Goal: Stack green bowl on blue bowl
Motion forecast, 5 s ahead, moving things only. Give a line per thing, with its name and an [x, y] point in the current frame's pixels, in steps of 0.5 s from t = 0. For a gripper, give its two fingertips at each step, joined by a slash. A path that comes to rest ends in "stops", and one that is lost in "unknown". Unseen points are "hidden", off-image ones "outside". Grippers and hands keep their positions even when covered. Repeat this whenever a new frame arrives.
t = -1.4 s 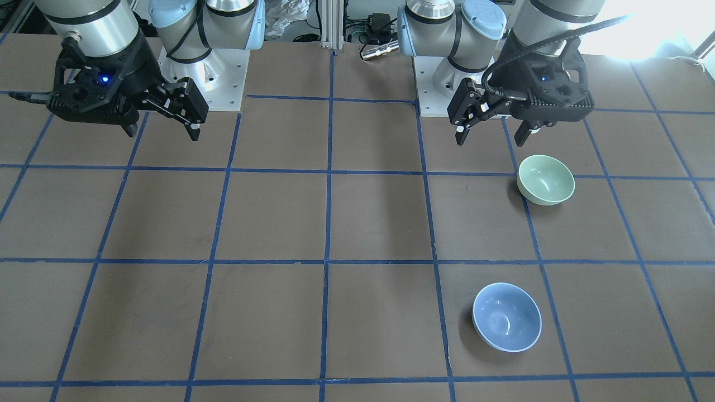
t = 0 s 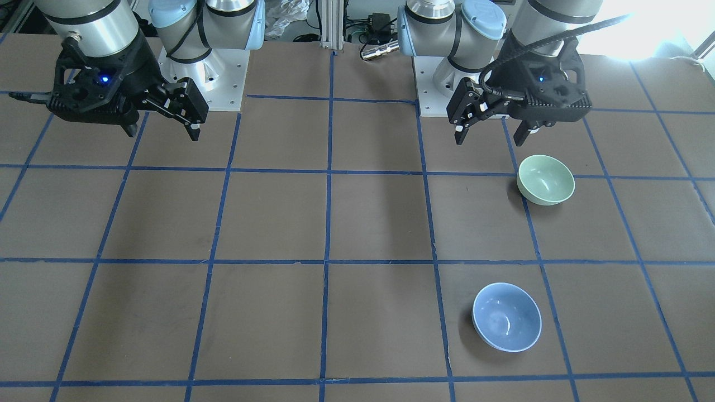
green bowl: [546, 180] [546, 180] [546, 180] [546, 180] [546, 180] [546, 180] [547, 180] [548, 179] [550, 190] [555, 225] [551, 259]
robot's left gripper: [512, 143]/[458, 142] [514, 143]/[460, 141] [564, 152]/[512, 151] [613, 158]/[571, 157] [605, 165]/[572, 163] [582, 172]/[552, 170] [576, 176]/[550, 175] [562, 177]/[561, 177] [579, 182]/[577, 182] [586, 213]/[585, 213] [584, 263]/[582, 263]

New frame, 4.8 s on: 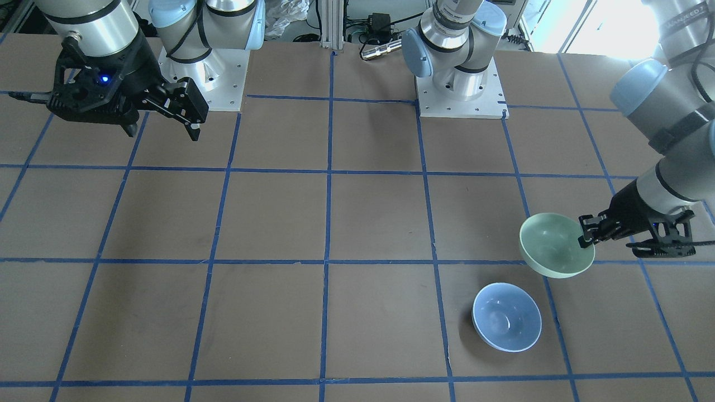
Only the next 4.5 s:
green bowl: [557, 246] [542, 279] [528, 309] [524, 311] [521, 313] [517, 315] stops
robot's left gripper: [583, 242]/[581, 242] [578, 289]/[576, 289] [555, 304]/[553, 305] [548, 304]/[546, 304] [542, 300]/[540, 300] [545, 301]/[539, 302] [552, 302]/[538, 304] [538, 261]/[506, 261] [531, 187]/[475, 181] [532, 158]/[475, 153]

